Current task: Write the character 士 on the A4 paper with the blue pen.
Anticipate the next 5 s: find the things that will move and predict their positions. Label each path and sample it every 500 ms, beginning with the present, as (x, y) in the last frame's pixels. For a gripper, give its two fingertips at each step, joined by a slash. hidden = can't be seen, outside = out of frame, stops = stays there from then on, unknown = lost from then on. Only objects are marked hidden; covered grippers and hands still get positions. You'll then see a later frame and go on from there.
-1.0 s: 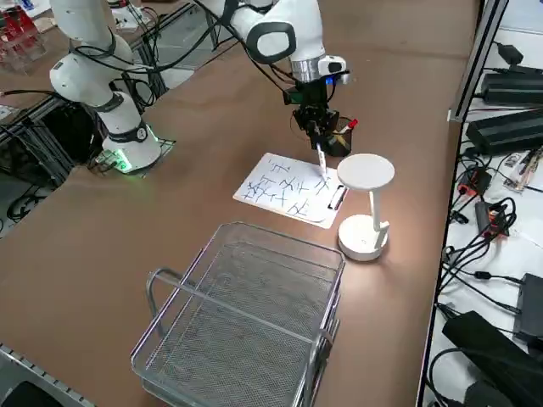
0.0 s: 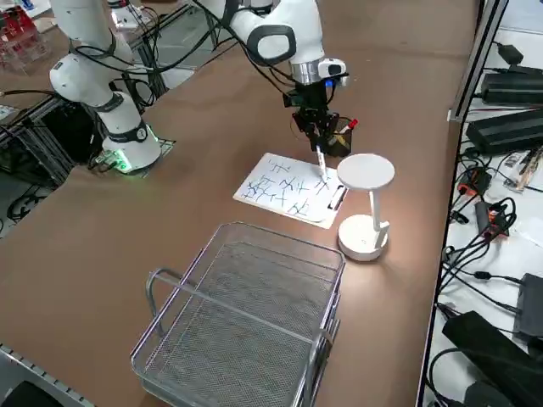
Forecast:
white marker pen with blue end: (321, 160) (320, 161) (320, 161) (319, 160) (318, 159) (317, 158) (325, 142) (332, 125) (338, 111) stops
gripper: (323, 153)/(318, 152) (323, 153)/(318, 152) (322, 154)/(317, 152) (320, 152)/(315, 151) (318, 151)/(314, 150) (319, 150)/(314, 149) (327, 139)/(322, 139) (333, 113)/(328, 112) (336, 96)/(334, 94) (336, 85)/(336, 82) (336, 87)/(337, 83)

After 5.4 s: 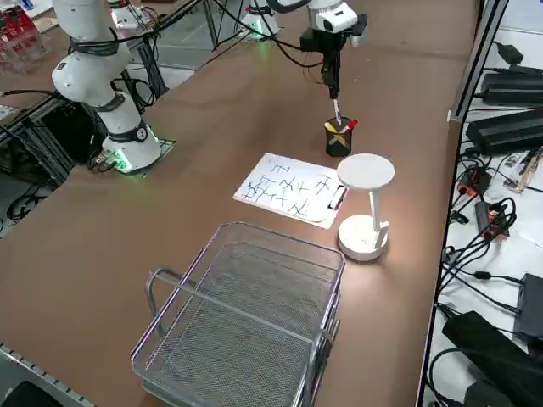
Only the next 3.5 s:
white marker pen with blue end: (338, 113) (338, 120) (339, 126) (339, 131) stops
gripper: (335, 97)/(336, 94) (339, 105)/(340, 101) (341, 111)/(341, 108) (336, 120)/(337, 116) (336, 122)/(339, 109) (341, 111)/(345, 94) (337, 98)/(348, 80) (315, 95)/(334, 76)

